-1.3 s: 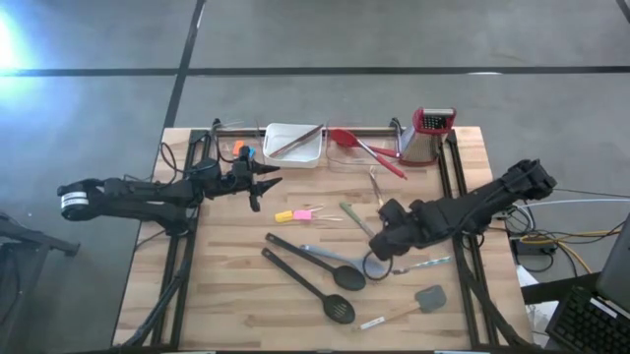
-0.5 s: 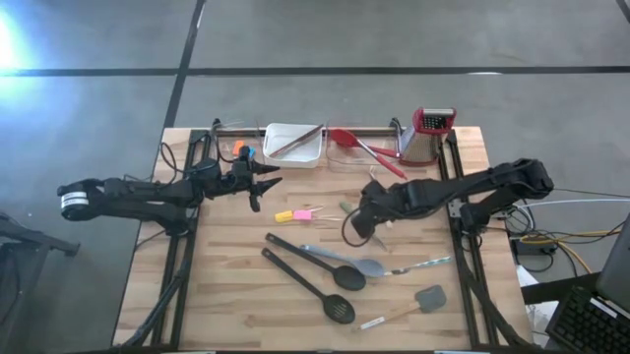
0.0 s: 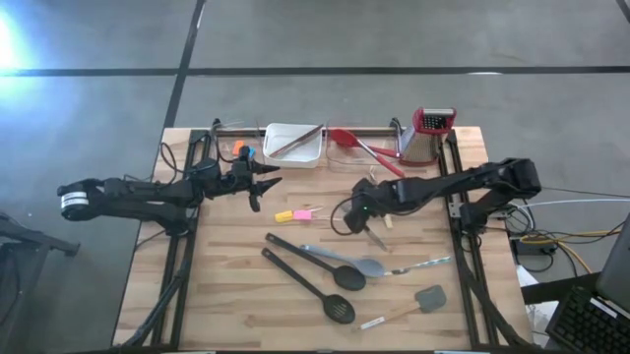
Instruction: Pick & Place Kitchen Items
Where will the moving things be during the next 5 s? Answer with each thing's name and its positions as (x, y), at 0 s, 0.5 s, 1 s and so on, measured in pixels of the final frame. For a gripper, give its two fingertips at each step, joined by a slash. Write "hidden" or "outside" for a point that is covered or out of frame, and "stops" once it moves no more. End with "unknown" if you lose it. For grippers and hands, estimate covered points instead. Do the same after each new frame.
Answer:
robot's right gripper: (352, 212)/(360, 205) (344, 214)/(351, 206) (341, 210)/(346, 204) (346, 202)/(346, 201) (345, 201)/(345, 201) (350, 206)/(350, 206) (356, 218)/(362, 211) (361, 218)/(365, 215) (356, 213)/(356, 213) (355, 214)/(355, 214) (349, 220)/(353, 216)

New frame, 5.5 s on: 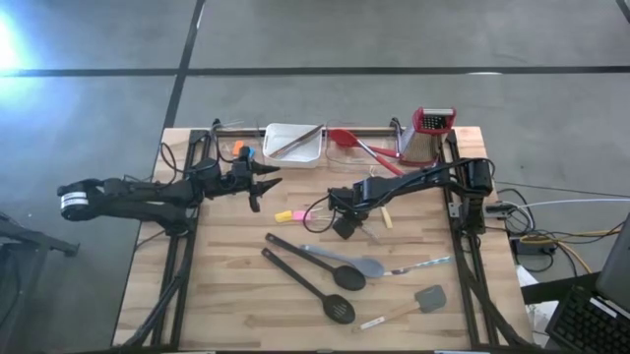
robot's left gripper: (281, 169)/(283, 179) (281, 169)/(283, 179) (282, 174)/(283, 184) (298, 193)/(297, 203) (313, 199)/(311, 209) (310, 200)/(308, 210) (307, 193)/(305, 203) (293, 188)/(292, 198) (289, 191)/(288, 200) stops
robot's right gripper: (353, 221)/(356, 218) (356, 225)/(356, 224) (356, 227)/(356, 226) (355, 219)/(355, 219) (356, 216)/(356, 216) (351, 217)/(351, 217) (336, 219)/(338, 212) (328, 217)/(330, 209) (324, 219)/(326, 212) (327, 215)/(328, 210) (327, 215)/(329, 212)

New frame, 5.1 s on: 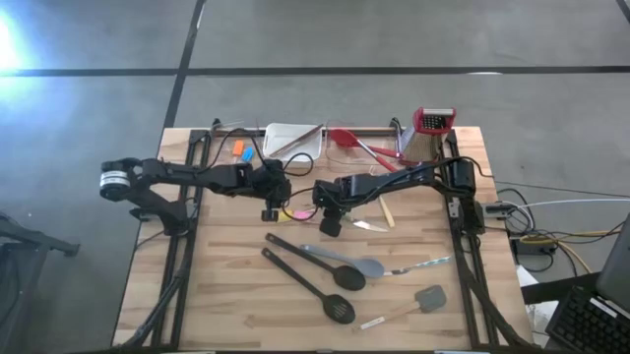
green-handled knife: (355, 222) (353, 220) (345, 203) (329, 160) (314, 137) (300, 145) (298, 148) stops
robot's left gripper: (287, 190)/(287, 199) (279, 181)/(280, 187) (273, 176)/(275, 180) (269, 171)/(270, 176) (269, 169)/(271, 173) (271, 169)/(272, 174) (271, 169)/(272, 174) (271, 170)/(272, 174) (271, 172)/(273, 176) (272, 174)/(273, 179) (273, 183)/(274, 190)
robot's right gripper: (327, 215)/(329, 212) (324, 213)/(325, 210) (318, 197)/(319, 194) (301, 150)/(303, 146) (291, 133)/(292, 130) (288, 142)/(288, 141) (284, 137)/(284, 136) (303, 152)/(303, 152) (351, 185)/(351, 184) (387, 210)/(387, 210) (384, 225)/(384, 225)

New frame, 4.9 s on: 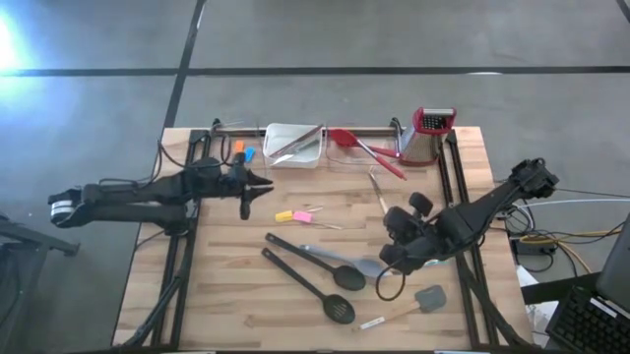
blue-grey serving spoon: (346, 261) (346, 261) (346, 261) (346, 261) (346, 259) (351, 241) (356, 209) (363, 196) stops
robot's left gripper: (273, 183)/(274, 188) (281, 184)/(282, 197) (286, 184)/(287, 198) (285, 184)/(287, 198) (285, 184)/(286, 198) (285, 184)/(286, 198) (290, 180)/(291, 194) (312, 176)/(311, 192) (348, 186)/(344, 202) (363, 188)/(359, 205) (367, 197)/(365, 205)
robot's right gripper: (386, 224)/(387, 223) (364, 234)/(365, 232) (346, 251)/(349, 243) (334, 259)/(337, 250) (332, 258)/(334, 251) (338, 243)/(339, 241) (347, 197)/(349, 194) (362, 191)/(363, 188) (361, 192)/(362, 190) stops

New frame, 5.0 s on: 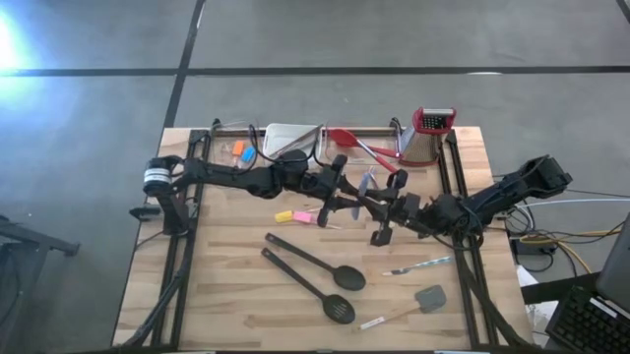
blue-grey serving spoon: (360, 196) (356, 203) (342, 201) (327, 198) (322, 197) (323, 197) (326, 196) (340, 187) (368, 161) (371, 154) (369, 153)
robot's left gripper: (367, 197)/(365, 205) (359, 204)/(358, 207) (326, 200)/(325, 202) (314, 199)/(314, 202) (318, 195)/(318, 197) (319, 195)/(318, 198) (320, 196)/(319, 198) (325, 180)/(321, 195) (311, 164)/(309, 181) (311, 159)/(312, 176) (309, 155)/(312, 172)
robot's right gripper: (357, 194)/(358, 191) (360, 198)/(363, 189) (374, 197)/(379, 185) (368, 204)/(372, 193) (360, 207)/(363, 196) (358, 202)/(361, 192) (356, 201)/(358, 195) (363, 201)/(365, 195) (395, 177)/(398, 172) (397, 162)/(400, 157) (394, 158)/(396, 153)

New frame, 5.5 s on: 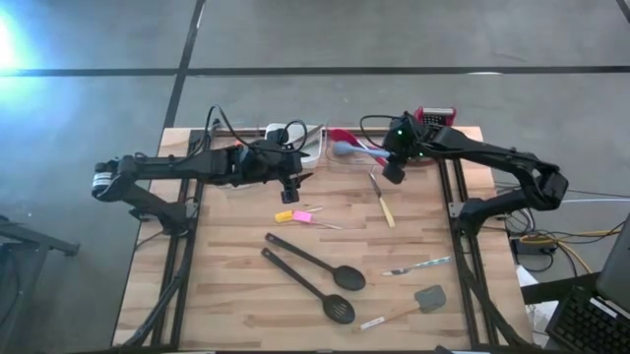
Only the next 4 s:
robot's left gripper: (309, 155)/(312, 172) (308, 156)/(311, 173) (302, 161)/(305, 177) (292, 184)/(292, 200) (299, 198)/(296, 213) (309, 209)/(304, 223) (309, 215)/(303, 227) (310, 212)/(306, 223) (306, 216)/(304, 222)
robot's right gripper: (387, 159)/(389, 155) (384, 160)/(391, 149) (391, 164)/(397, 154) (391, 190)/(395, 178) (380, 198)/(384, 185) stops

